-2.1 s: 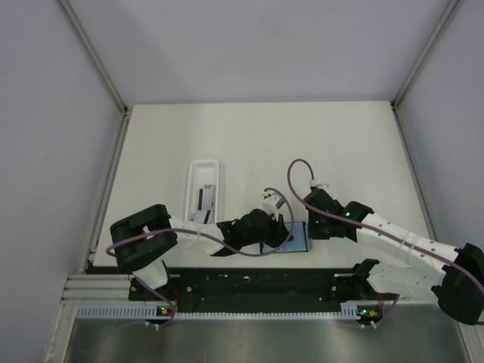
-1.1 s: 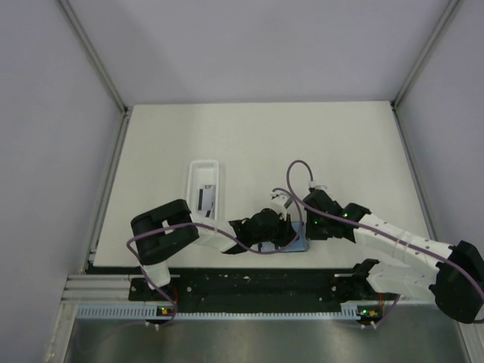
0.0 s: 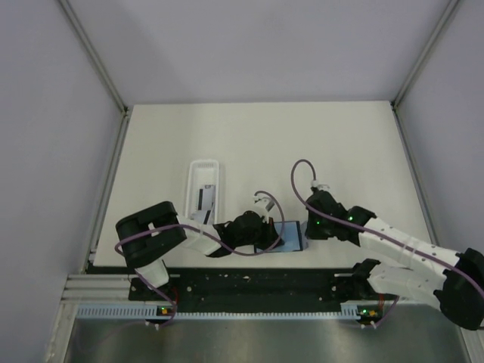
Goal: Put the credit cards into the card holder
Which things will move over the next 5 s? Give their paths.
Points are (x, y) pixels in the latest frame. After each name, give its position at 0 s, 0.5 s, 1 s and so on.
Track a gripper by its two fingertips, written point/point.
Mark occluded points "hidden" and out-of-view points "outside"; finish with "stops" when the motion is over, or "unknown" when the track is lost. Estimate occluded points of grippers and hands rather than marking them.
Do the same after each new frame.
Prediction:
silver credit card: (305, 236) (300, 237) (296, 238) (296, 239) (296, 239) (293, 239) (291, 242) (290, 241) (285, 240) (279, 239) (276, 238)
robot's left gripper: (283, 242)/(283, 242) (282, 242)/(282, 242) (282, 243)/(282, 243) (282, 243)/(282, 243) (282, 243)/(282, 243) (282, 243)/(282, 243) (282, 243)/(282, 243) (278, 244)/(278, 244) (270, 238)/(270, 238) (251, 237)/(251, 237) (249, 238)/(249, 238)
robot's right gripper: (307, 233)/(307, 233) (303, 230)/(303, 230) (296, 236)/(296, 236) (297, 236)/(297, 236) (298, 238)/(298, 238) (297, 238)/(297, 238) (294, 240)/(294, 240) (292, 240)/(292, 240) (290, 238)/(290, 238) (279, 237)/(279, 237) (275, 238)/(275, 238)

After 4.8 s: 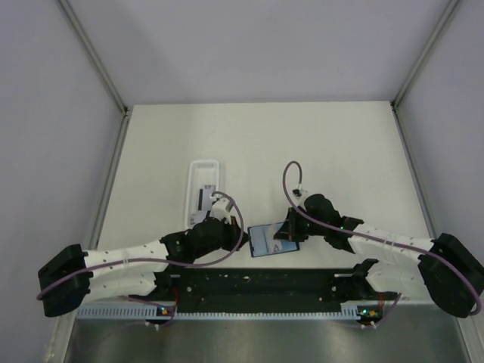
silver credit card: (275, 238) (277, 236) (278, 234) (282, 233) (284, 228) (282, 233) (280, 237) stops
robot's right gripper: (275, 237)/(275, 237) (275, 235)/(275, 235) (277, 231)/(277, 231) (283, 231)/(283, 231) (284, 225)/(284, 225) (285, 232)/(285, 232) (281, 234)/(281, 234) (283, 233)/(283, 233) (283, 234)/(283, 234) stops

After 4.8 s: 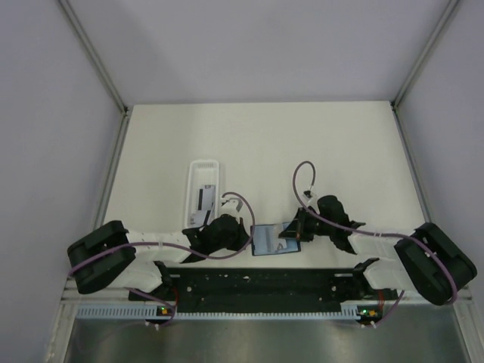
robot's right gripper: (280, 235)/(280, 235) (279, 236)/(279, 236) (277, 237)/(277, 237) (269, 239)/(269, 239) (266, 236)/(274, 237) (272, 240)/(281, 240) (271, 243)/(278, 243) (269, 244)/(275, 244) (276, 227)/(286, 226) (295, 233)/(312, 231) (300, 233)/(312, 231)

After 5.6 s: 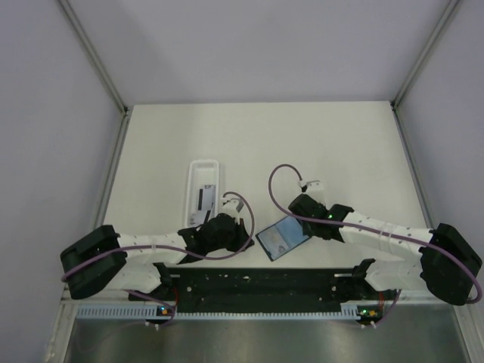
blue card holder: (284, 237) (284, 237) (283, 237) (282, 237) (278, 239) (274, 242) stops
robot's left gripper: (253, 242)/(253, 242) (253, 243)/(253, 243) (253, 243)/(253, 243) (262, 245)/(262, 245) (257, 236)/(257, 236) (239, 233)/(239, 233) (232, 233)/(232, 233) (235, 231)/(235, 231) (252, 230)/(252, 230) (272, 231)/(272, 231) (266, 243)/(266, 243)
robot's right gripper: (308, 226)/(313, 226) (306, 221)/(312, 220) (307, 220)/(307, 220) (295, 216)/(295, 216) (274, 238)/(274, 238) (259, 249)/(260, 249) (254, 247)/(263, 243) (276, 234)/(279, 233) (273, 240)/(276, 239) (284, 233)/(292, 232) (289, 230)/(305, 230)

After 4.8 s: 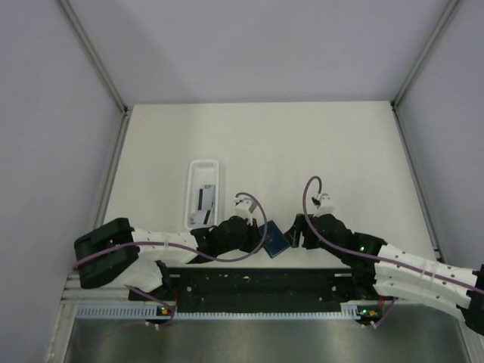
blue card holder: (274, 239) (275, 238) (276, 233) (276, 231) (277, 231) (279, 231) (281, 230) (298, 209) hidden (284, 234) (285, 235)
robot's left gripper: (266, 241)/(266, 241) (268, 244)/(268, 244) (269, 246)/(269, 246) (266, 248)/(266, 248) (274, 226)/(274, 226) (273, 234)/(273, 234) (273, 234)/(273, 234) (255, 226)/(255, 226) (243, 227)/(243, 227) (233, 233)/(233, 233) (243, 228)/(243, 228)
robot's right gripper: (286, 234)/(302, 233) (286, 237)/(301, 236) (280, 241)/(289, 239) (282, 239)/(292, 239) (285, 238)/(294, 239) (285, 237)/(294, 237) (287, 237)/(287, 237) (305, 214)/(305, 214) (301, 229)/(301, 229) (267, 247)/(281, 239) (295, 213)/(303, 213)

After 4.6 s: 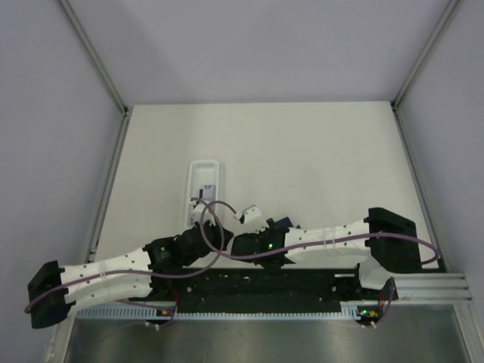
robot's left gripper: (232, 233)/(232, 233) (252, 224)/(252, 224) (279, 228)/(279, 228) (284, 235)/(284, 235) (282, 237)/(282, 237) stops
robot's right gripper: (260, 249)/(275, 241) (307, 212)/(313, 213) (305, 228)/(307, 228) (299, 225)/(301, 225) (294, 227)/(295, 227) (290, 230)/(292, 230) (287, 230)/(289, 230) (289, 228)/(291, 228) (296, 227)/(297, 227) (292, 230)/(294, 230) (289, 230)/(290, 230)

